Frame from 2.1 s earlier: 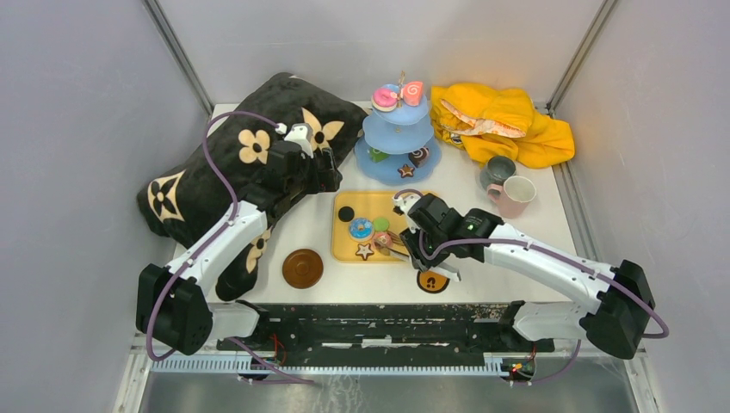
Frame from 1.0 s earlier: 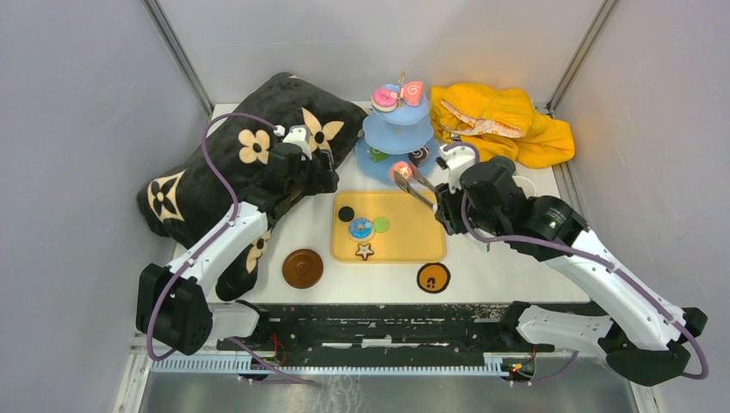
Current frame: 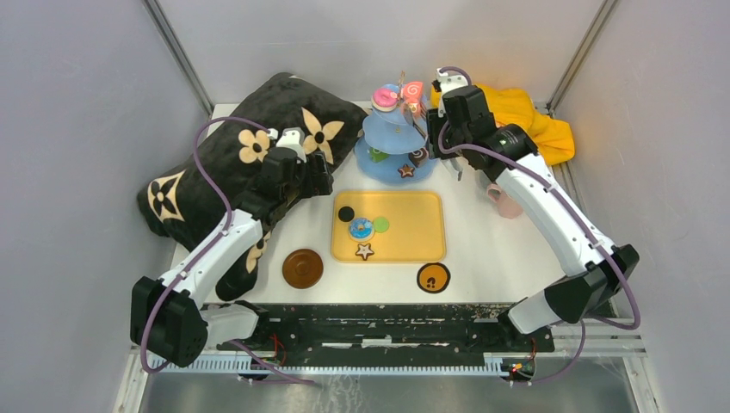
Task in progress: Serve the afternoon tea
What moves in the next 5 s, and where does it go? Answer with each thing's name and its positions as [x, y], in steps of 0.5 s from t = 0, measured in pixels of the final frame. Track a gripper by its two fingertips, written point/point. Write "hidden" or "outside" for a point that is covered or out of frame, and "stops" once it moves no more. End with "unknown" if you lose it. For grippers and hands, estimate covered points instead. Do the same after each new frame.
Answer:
green round cookie: [381, 225] [381, 225] [381, 225] [381, 225] [381, 225] [381, 225] [381, 224] [383, 221] [382, 219] [387, 208] [392, 186]
metal serving tongs: [435, 141] [429, 141] [430, 138] [433, 136] [433, 179] [429, 234] [423, 245] [418, 243] [416, 243] [420, 234] [426, 218]
robot's right gripper: [430, 144]/[442, 142] [425, 144]/[437, 141] [423, 142]/[438, 140] [426, 140]/[442, 137] [434, 194]/[447, 187] [426, 251]/[436, 243] [417, 251]/[428, 245] [415, 249]/[425, 242] [413, 249]/[424, 241] [415, 246]/[423, 239] [424, 223]/[433, 217]

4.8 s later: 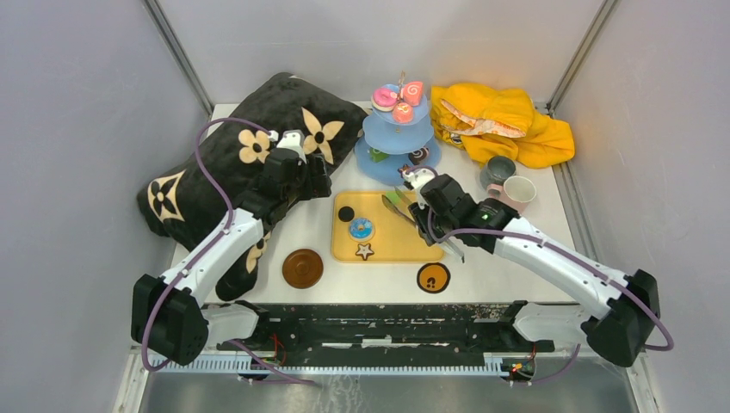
green round cookie: [391, 197] [393, 167] [396, 149] [389, 143] [382, 136] stops
blue frosted donut: [360, 228] [360, 228] [360, 228] [360, 228] [360, 228] [360, 228] [360, 228] [360, 228] [360, 228] [367, 224] [388, 213]
metal serving tongs: [424, 226] [428, 202] [422, 181] [411, 175] [401, 168] [397, 163] [398, 161] [418, 176] [402, 220] [390, 239] [419, 236]
robot's right gripper: [422, 232]/[431, 226] [425, 203]/[436, 197] [418, 185]/[428, 182] [409, 179]/[419, 177] [398, 170]/[408, 169] [393, 166]/[405, 165] [393, 164]/[407, 162] [414, 179]/[419, 177] [403, 225]/[407, 223] [386, 243]/[390, 241] [416, 240]/[420, 237]

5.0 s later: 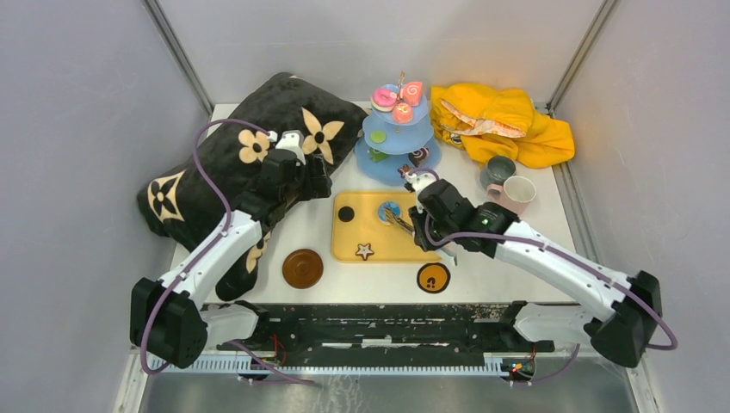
metal serving tongs: [421, 236] [438, 252] [428, 248] [419, 245] [416, 249] [416, 252] [416, 252] [416, 252] [416, 252] [416, 251] [417, 245]
robot's right gripper: [417, 239]/[422, 237] [433, 259]/[443, 254] [423, 256]/[435, 249] [416, 247]/[430, 239] [413, 239]/[424, 234] [411, 248]/[432, 238] [412, 262]/[433, 252] [415, 262]/[433, 254] [425, 259]/[432, 257] [429, 257]/[429, 257] [431, 249]/[431, 249]

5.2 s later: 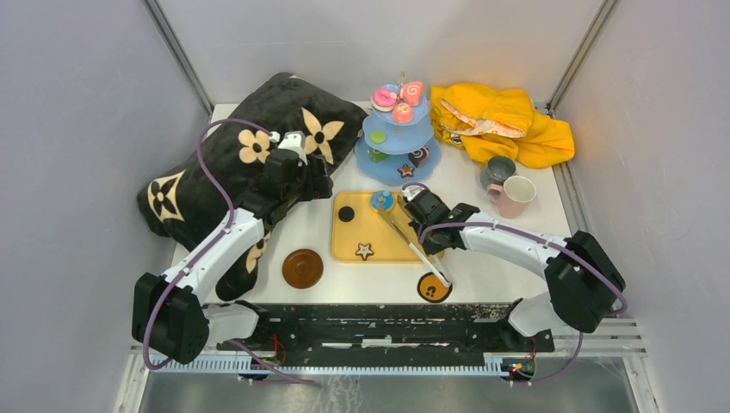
blue frosted donut: [382, 201] [382, 201] [381, 201] [381, 201] [380, 201] [379, 201] [384, 195] [405, 168] [420, 143] [421, 135] [418, 129]
metal serving tongs: [417, 243] [417, 241] [416, 242] [416, 242] [416, 242] [414, 242] [416, 240] [436, 221] [444, 196] [442, 183] [437, 173]
robot's right gripper: [431, 247]/[431, 247] [431, 242]/[431, 242] [423, 242]/[431, 236] [414, 251]/[440, 237] [410, 254]/[432, 242] [412, 250]/[422, 245] [422, 251]/[422, 251] [440, 228]/[441, 228] [457, 209]/[458, 209] [449, 193]/[451, 192] [442, 179]/[444, 179]

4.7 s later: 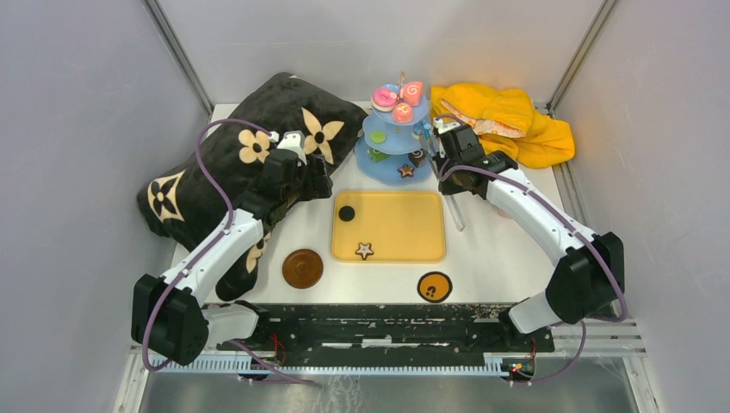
blue frosted donut: [422, 131] [416, 127] [410, 123] stops
metal serving tongs: [441, 178] [435, 170] [428, 163] [426, 160] [425, 159] [425, 159] [428, 158] [422, 183] [425, 219] [431, 227] [431, 227]
robot's right gripper: [445, 187]/[448, 186] [438, 173]/[440, 173] [431, 166]/[435, 165] [427, 161]/[431, 160] [427, 161]/[430, 159] [424, 162]/[435, 158] [426, 162]/[439, 158] [429, 162]/[444, 157] [437, 167]/[453, 163] [446, 198]/[467, 202] [443, 215]/[461, 227]

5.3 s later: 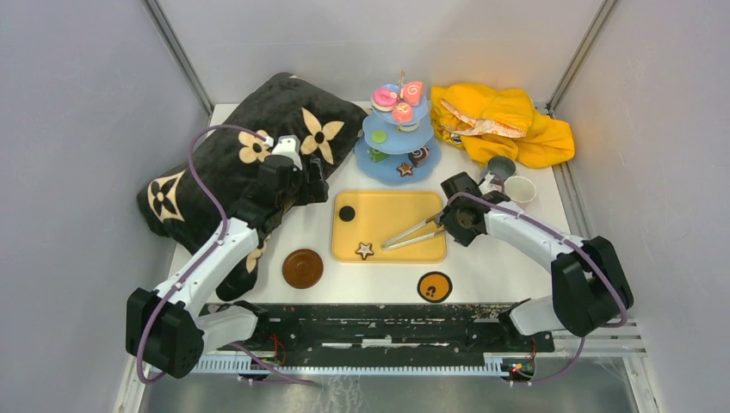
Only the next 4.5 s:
metal serving tongs: [431, 227] [431, 226] [442, 232] [454, 239] [464, 239] [471, 230] [476, 226] [476, 226] [475, 224] [472, 220]
robot's right gripper: [441, 226]/[456, 238] [444, 229]/[451, 235] [451, 231]/[451, 231] [461, 228]/[461, 228] [471, 221]/[471, 221] [478, 215]/[478, 215] [461, 212]/[491, 212] [462, 237]/[493, 242] [463, 231]/[482, 235] [467, 230]/[470, 231]

